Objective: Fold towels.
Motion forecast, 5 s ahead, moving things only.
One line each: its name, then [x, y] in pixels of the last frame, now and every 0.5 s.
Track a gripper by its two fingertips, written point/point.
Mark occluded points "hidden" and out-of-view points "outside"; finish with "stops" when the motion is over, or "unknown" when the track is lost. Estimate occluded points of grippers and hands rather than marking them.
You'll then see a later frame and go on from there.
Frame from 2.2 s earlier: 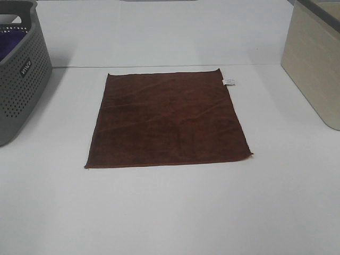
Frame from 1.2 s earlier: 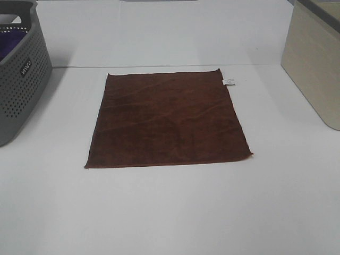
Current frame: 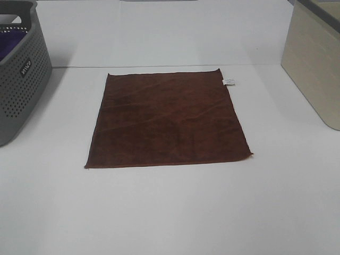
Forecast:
left gripper: outside outside outside outside outside outside [43, 142]/[8, 158] [69, 137]/[40, 151] [92, 142]/[67, 155] [110, 139]/[91, 151] [120, 142]/[109, 150]
right gripper: outside outside outside outside outside outside [276, 131]/[311, 141] [254, 122]/[281, 136] [249, 126]/[271, 140] [233, 128]/[251, 139] [224, 134]/[235, 139]

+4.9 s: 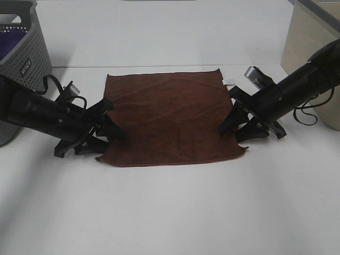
brown towel: [169, 121] [169, 129] [167, 148] [167, 132] [166, 117] [166, 114] [166, 113] [167, 113] [167, 113] [163, 114] [145, 112]
left gripper: [124, 137]/[108, 148] [110, 157]/[106, 160] [96, 183]/[91, 186] [102, 147]/[99, 150] [108, 101]/[104, 104] [113, 97]/[108, 99] [119, 95]/[107, 101] [120, 96]/[96, 106] [121, 99]/[94, 110] [116, 108]/[100, 115] [96, 97]/[93, 99]
right gripper: [220, 130]/[237, 138] [232, 147]/[235, 150] [241, 174]/[245, 176] [241, 141]/[245, 143] [230, 94]/[233, 96] [224, 94]/[227, 96] [219, 91]/[228, 97] [219, 86]/[238, 97] [224, 86]/[248, 98] [226, 87]/[250, 99] [226, 87]/[250, 99]

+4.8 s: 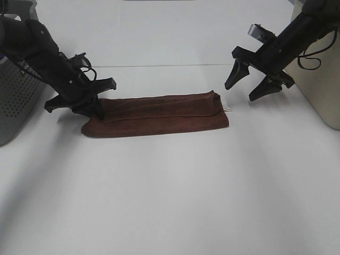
brown towel: [157, 115] [137, 109] [158, 110] [162, 110] [162, 110] [162, 110] [167, 110] [172, 109] stops
left gripper: [104, 115]/[100, 117] [101, 80]/[97, 81] [159, 79]/[155, 80] [189, 67]/[167, 84] [165, 45]/[140, 60] [129, 53]/[104, 65] [126, 55]/[101, 67] [124, 55]/[99, 66] [100, 32]/[70, 39] outside outside
right gripper: [226, 87]/[250, 99] [226, 87]/[250, 99] [226, 87]/[250, 99] [225, 87]/[249, 99] [203, 75]/[224, 92] [153, 66]/[170, 86] [169, 84]/[182, 105] [177, 76]/[189, 98] [211, 57]/[235, 70] [237, 41]/[271, 45] [269, 76]/[310, 76]

